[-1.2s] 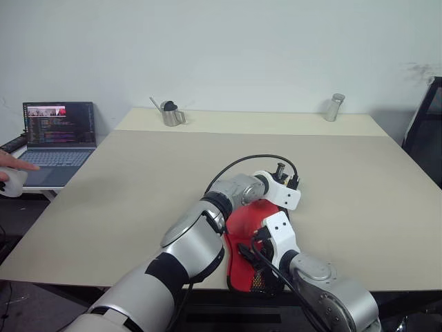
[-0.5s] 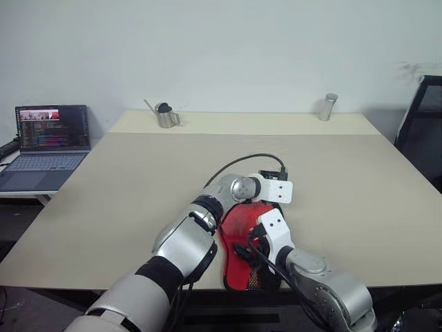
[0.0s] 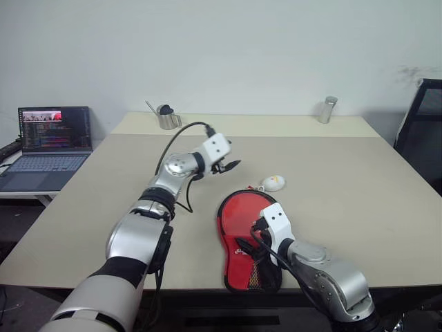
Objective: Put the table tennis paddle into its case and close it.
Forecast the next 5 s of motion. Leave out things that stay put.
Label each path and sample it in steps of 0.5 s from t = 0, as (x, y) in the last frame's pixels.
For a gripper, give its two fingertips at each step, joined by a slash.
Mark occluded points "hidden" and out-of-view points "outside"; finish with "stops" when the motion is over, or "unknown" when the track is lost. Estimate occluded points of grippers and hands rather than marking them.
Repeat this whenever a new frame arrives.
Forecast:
white plush zipper charm: (274, 183) (273, 183) (274, 183) (275, 183) (275, 183) (275, 184) (274, 185) (276, 184) (278, 185) (287, 188) (308, 202)
left gripper: (231, 143)/(241, 161) (224, 176)/(233, 194) (240, 196)/(247, 215) (249, 203)/(257, 229) (255, 209)/(262, 236) (255, 211)/(262, 238) (255, 211)/(262, 238) (257, 204)/(264, 230) stops
right gripper: (244, 236)/(235, 239) (277, 207)/(258, 219) (301, 177)/(281, 189) (303, 164)/(283, 176) (282, 161)/(264, 171) (282, 171)/(267, 180) (274, 176)/(260, 185) (272, 181)/(265, 185) (274, 181)/(268, 186) (283, 185)/(277, 189) (303, 198)/(297, 203)

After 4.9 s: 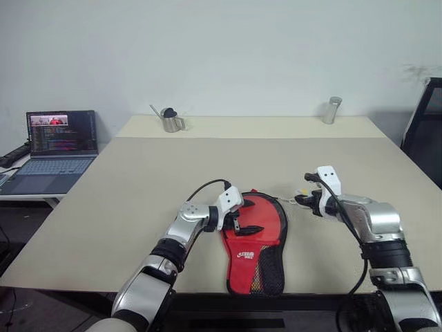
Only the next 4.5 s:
red and black paddle case: (255, 243) (258, 244) (262, 245) (265, 246) (266, 246) (266, 247) (265, 247) (263, 246) stops
white plush zipper charm: (305, 197) (320, 219) (328, 244) (329, 276) (332, 312) (321, 325) (294, 329) (286, 315) (278, 323) (280, 324)
left gripper: (255, 203)/(264, 228) (259, 204)/(267, 230) (263, 205)/(271, 231) (266, 206)/(274, 231) (268, 206)/(276, 233) (268, 206)/(276, 233) (268, 206)/(276, 233) (259, 205)/(266, 231) (220, 193)/(232, 215) (201, 179)/(221, 198)
right gripper: (300, 194)/(294, 199) (315, 216)/(309, 221) (323, 240)/(315, 248) (324, 273)/(315, 283) (326, 310)/(317, 320) (321, 316)/(312, 327) (317, 279)/(305, 303) (308, 208)/(294, 227) (308, 180)/(295, 195) (319, 171)/(307, 185)

